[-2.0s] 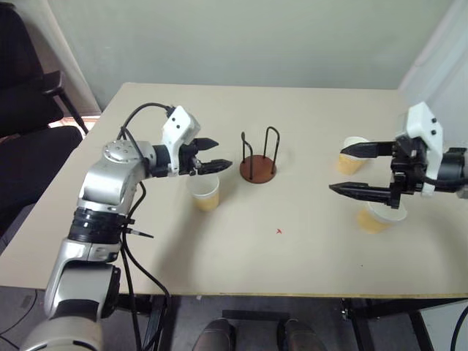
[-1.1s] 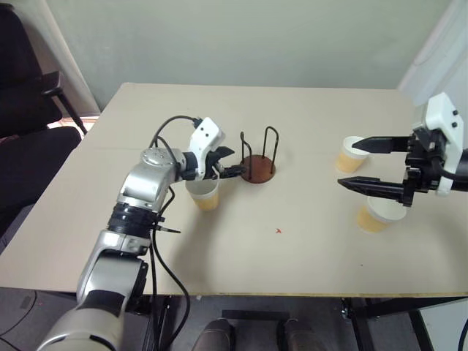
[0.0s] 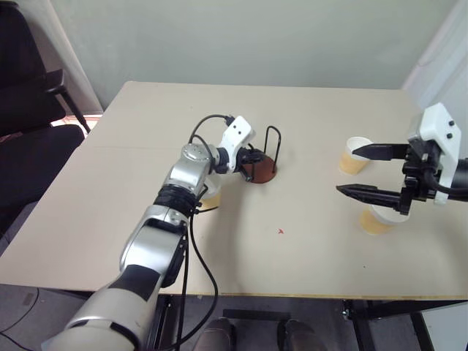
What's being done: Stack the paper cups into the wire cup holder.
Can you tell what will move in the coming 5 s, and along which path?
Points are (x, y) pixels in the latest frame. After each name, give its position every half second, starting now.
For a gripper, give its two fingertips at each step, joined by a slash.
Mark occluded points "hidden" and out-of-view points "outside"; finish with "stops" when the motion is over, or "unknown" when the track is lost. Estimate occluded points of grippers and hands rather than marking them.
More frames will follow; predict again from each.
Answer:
wire cup holder with wooden base: (259, 159) (281, 196) (295, 216) stops
yellow and white paper cup: (356, 155) (356, 155) (356, 155) (356, 155) (356, 155) (356, 155) (356, 155) (346, 159) (319, 168) (302, 189) (292, 209)
left gripper: (263, 154)/(263, 159) (284, 192)/(283, 195) (298, 212)/(296, 216) (282, 206)/(283, 230) (267, 179)/(268, 206) (254, 157)/(258, 185) (249, 156)/(254, 184) (250, 158)/(254, 186) (253, 162)/(255, 191) (254, 162)/(255, 191) (243, 159)/(246, 187)
right gripper: (352, 152)/(336, 187) (374, 154)/(361, 195) (380, 166)/(369, 209) (368, 156)/(358, 197) (364, 137)/(351, 173) (354, 141)/(345, 170) (353, 150)/(347, 170) (345, 162)/(341, 169) (329, 173)/(323, 187) (312, 195)/(308, 206) (297, 183)/(306, 210)

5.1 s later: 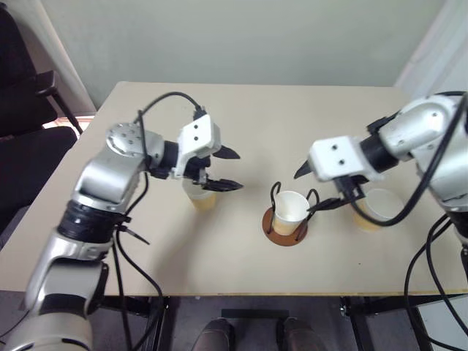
yellow and white paper cup: (204, 192) (204, 192) (204, 192) (201, 191) (205, 183) (252, 159) (304, 167) (302, 189) (301, 205) (299, 209) (299, 209)
left gripper: (241, 158)/(244, 186) (210, 163)/(209, 193) (202, 178)/(201, 205) (198, 186)/(196, 203) (202, 188)/(201, 193) (247, 170)/(247, 176) (294, 174)/(295, 183) (294, 195)/(291, 202) (310, 187)/(294, 205) (305, 154)/(283, 189) (270, 144)/(258, 179)
right gripper: (294, 178)/(306, 211) (302, 160)/(312, 194) (307, 152)/(315, 187) (312, 152)/(318, 186) (320, 158)/(325, 192) (346, 171)/(348, 204) (370, 170)/(365, 205) (391, 166)/(382, 203) (391, 169)/(380, 202) (393, 184)/(379, 212) (400, 198)/(389, 226)

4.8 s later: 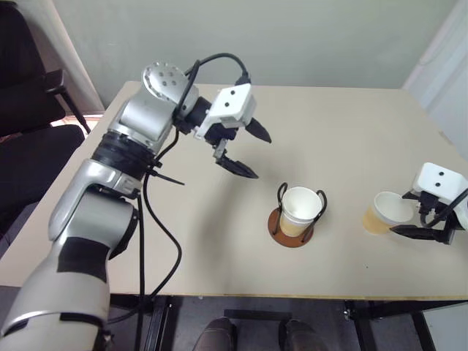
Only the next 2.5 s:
yellow and white paper cup: (382, 212) (386, 207) (390, 202) (348, 180) (313, 183) (303, 195)
left gripper: (271, 142)/(259, 178) (268, 146)/(256, 182) (265, 151)/(253, 186) (265, 155)/(254, 189) stops
right gripper: (401, 197)/(389, 229) (397, 201)/(388, 222) (394, 205)/(387, 216) (355, 186)/(346, 199) (323, 189)/(316, 204) (310, 202)/(310, 216)

